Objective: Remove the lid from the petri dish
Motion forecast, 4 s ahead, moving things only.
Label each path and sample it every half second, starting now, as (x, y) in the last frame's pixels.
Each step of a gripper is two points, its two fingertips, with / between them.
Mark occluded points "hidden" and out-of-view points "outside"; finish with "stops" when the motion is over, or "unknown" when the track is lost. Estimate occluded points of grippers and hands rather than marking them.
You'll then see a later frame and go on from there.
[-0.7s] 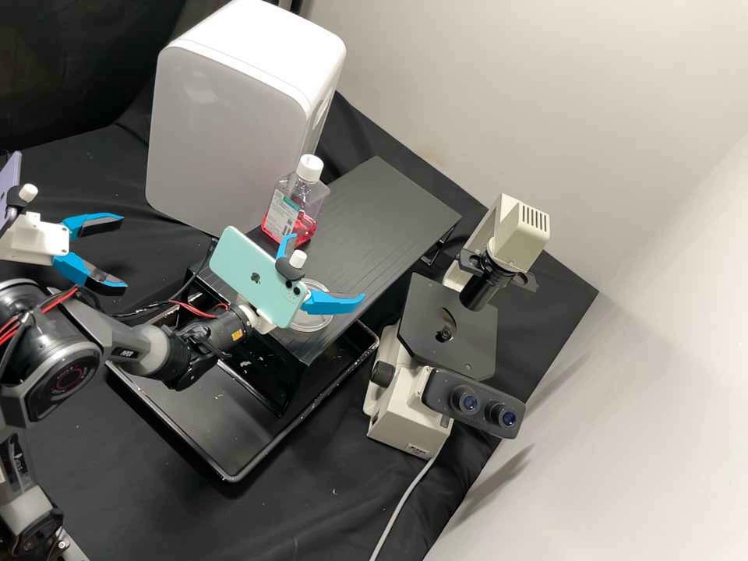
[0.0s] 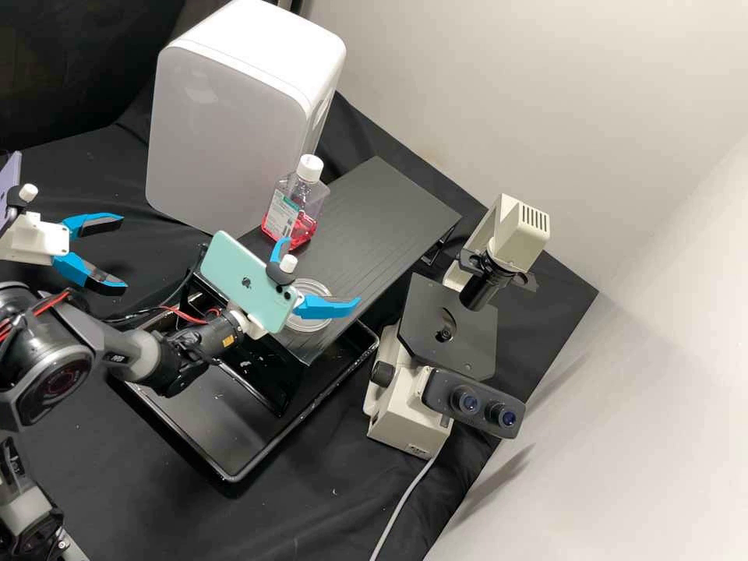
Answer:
robot's right gripper: (355, 302)/(291, 243) (340, 323)/(275, 263) (339, 339)/(277, 279) (332, 325)/(290, 286) (330, 323)/(288, 283) (329, 322)/(287, 282) (329, 306)/(284, 264) (317, 341)/(253, 282) (320, 340)/(255, 279)

